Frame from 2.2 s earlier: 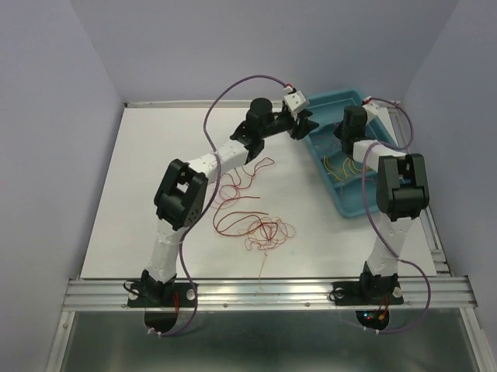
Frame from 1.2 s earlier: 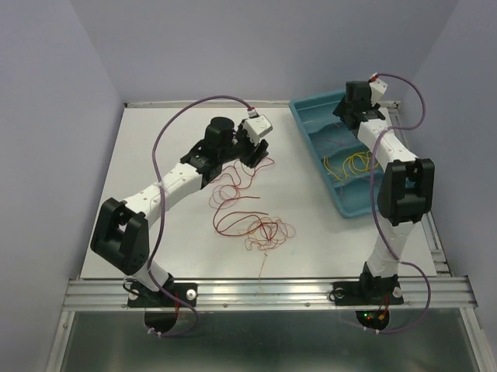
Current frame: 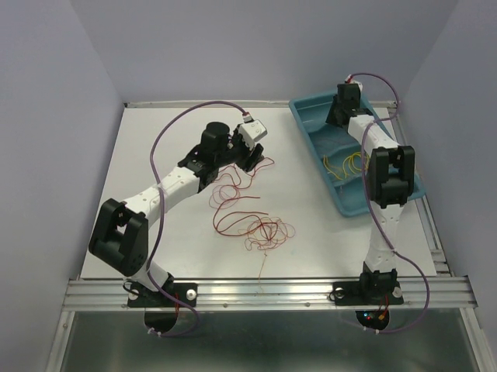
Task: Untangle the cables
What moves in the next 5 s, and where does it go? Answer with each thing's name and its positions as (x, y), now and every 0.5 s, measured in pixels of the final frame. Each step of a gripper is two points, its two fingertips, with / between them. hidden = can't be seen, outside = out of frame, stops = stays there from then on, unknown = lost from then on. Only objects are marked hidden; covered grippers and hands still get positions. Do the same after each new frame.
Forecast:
robot's left gripper: (255, 146)/(264, 157) (255, 146)/(264, 158) (256, 146)/(265, 158) (256, 151)/(264, 163) (255, 155)/(264, 167) (247, 150)/(260, 166) (230, 156)/(242, 173) (210, 168)/(215, 180) (217, 183)/(221, 197) (224, 193)/(225, 197) (219, 180)/(219, 180)
robot's right gripper: (332, 120)/(336, 121) (334, 120)/(334, 120) (336, 136)/(336, 136) (329, 138)/(329, 138) (324, 134)/(332, 137) (308, 140)/(328, 145) (301, 152)/(320, 155) stops

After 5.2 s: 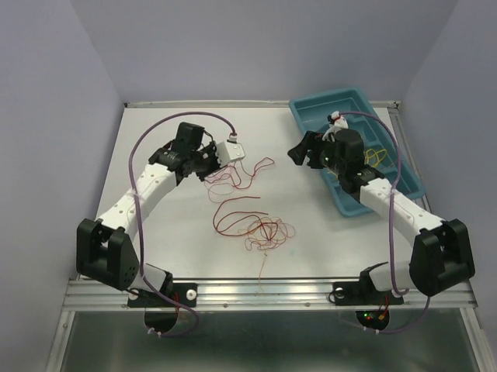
thin pink wire: (222, 184) (226, 175) (234, 182) (244, 178) (247, 178) (265, 170) (300, 148) (323, 132) (325, 137) stops
robot's left gripper: (217, 168)/(217, 168) (231, 149)/(231, 149) (242, 157)/(242, 157) (251, 165)/(251, 165) (259, 163)/(259, 163) (254, 146)/(255, 148) (223, 126)/(237, 143) (226, 142)/(239, 158) stops
robot's right gripper: (286, 153)/(303, 154) (249, 183)/(259, 170) (245, 192)/(255, 173) (243, 193)/(254, 173) (235, 208)/(243, 187) (240, 191)/(240, 191) (290, 130)/(290, 130) (324, 95)/(324, 95) (341, 118)/(341, 118) (341, 131)/(345, 138) (337, 112)/(351, 131)

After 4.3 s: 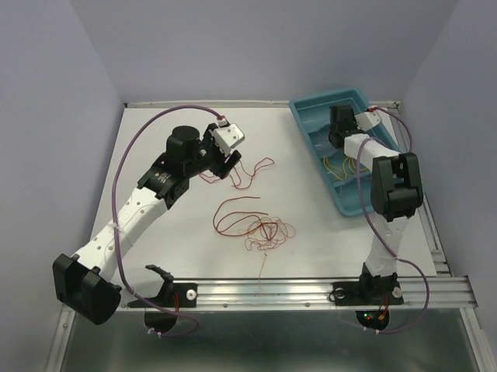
robot's left gripper: (227, 144)/(240, 160) (227, 144)/(240, 160) (227, 145)/(240, 161) (228, 145)/(240, 162) (229, 147)/(241, 163) (231, 149)/(242, 165) (261, 153)/(269, 170) (306, 131)/(312, 145) (334, 131)/(337, 140) (335, 130)/(335, 130) (326, 128)/(326, 129)
robot's right gripper: (343, 131)/(343, 131) (336, 123)/(348, 140) (335, 97)/(351, 115) (324, 121)/(334, 141) (323, 120)/(328, 142) (339, 104)/(344, 128) (346, 110)/(357, 131) (333, 109)/(341, 131) (324, 106)/(330, 130) (321, 101)/(328, 126) (325, 100)/(332, 126)

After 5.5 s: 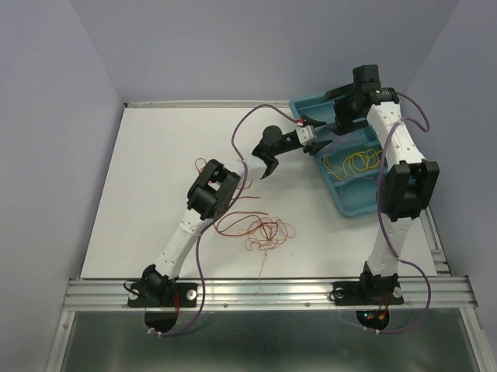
robot's left gripper: (326, 123)/(332, 140) (336, 128)/(336, 131) (331, 122)/(336, 133) (334, 117)/(340, 132) (341, 124)/(344, 133) (338, 118)/(344, 130) (337, 123)/(341, 129) (335, 124)/(335, 124) (329, 125)/(329, 125) (327, 131)/(329, 137) (321, 120)/(327, 141)
robot's right gripper: (324, 104)/(331, 129) (323, 104)/(330, 129) (324, 105)/(331, 130) (322, 104)/(329, 129) (323, 105)/(330, 130) (318, 105)/(326, 130) (319, 101)/(326, 126) (324, 91)/(331, 118) (343, 97)/(355, 123) (354, 125)/(370, 148) (346, 128)/(363, 146)

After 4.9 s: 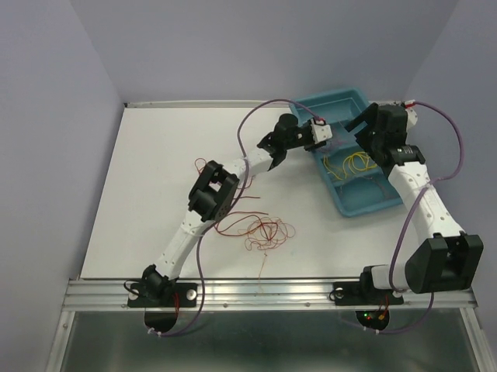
wavy red cable: (235, 173) (235, 173) (235, 173) (236, 173) (239, 174) (246, 173) (253, 163) (259, 142) (281, 119) (311, 105) (346, 119)
robot's left gripper: (325, 126)/(328, 139) (273, 99)/(286, 123) (231, 145)/(239, 166) (232, 156)/(244, 171) (243, 160)/(257, 174) (245, 168)/(258, 182) (257, 179)/(257, 179) (263, 131)/(263, 131) (288, 89)/(288, 89) (312, 73)/(312, 73) (352, 81)/(352, 81)
robot's right gripper: (350, 124)/(366, 143) (336, 133)/(353, 145) (327, 136)/(344, 145) (326, 136)/(342, 145) (325, 136)/(341, 145) (324, 136)/(339, 145) (323, 136)/(339, 145) (319, 139)/(334, 147) (355, 130)/(373, 144) (390, 138)/(406, 159) (411, 138)/(429, 161)

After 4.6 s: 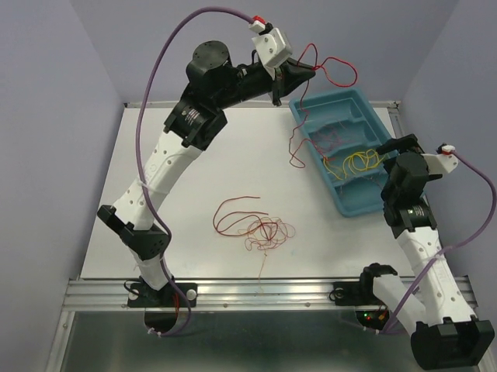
wavy red cable: (317, 103) (353, 123) (381, 149) (381, 166) (383, 181) (387, 197) (375, 199) (368, 200) stops
robot's left gripper: (314, 70)/(314, 70) (361, 90)/(361, 90) (392, 125)/(392, 125) (389, 156)/(389, 156) (382, 180)/(382, 180) (387, 191)/(387, 191) (367, 197)/(367, 197) (357, 196)/(363, 207) (358, 190)/(366, 207) (364, 169)/(372, 190) (340, 175)/(344, 191)
robot's right gripper: (393, 139)/(410, 161) (415, 137)/(432, 159) (442, 150)/(456, 177) (471, 160)/(481, 189) (458, 152)/(472, 180) (454, 150)/(468, 177) (451, 149)/(466, 176) (448, 147)/(464, 174) (433, 139)/(452, 164) (431, 139)/(450, 162) (426, 138)/(446, 161)

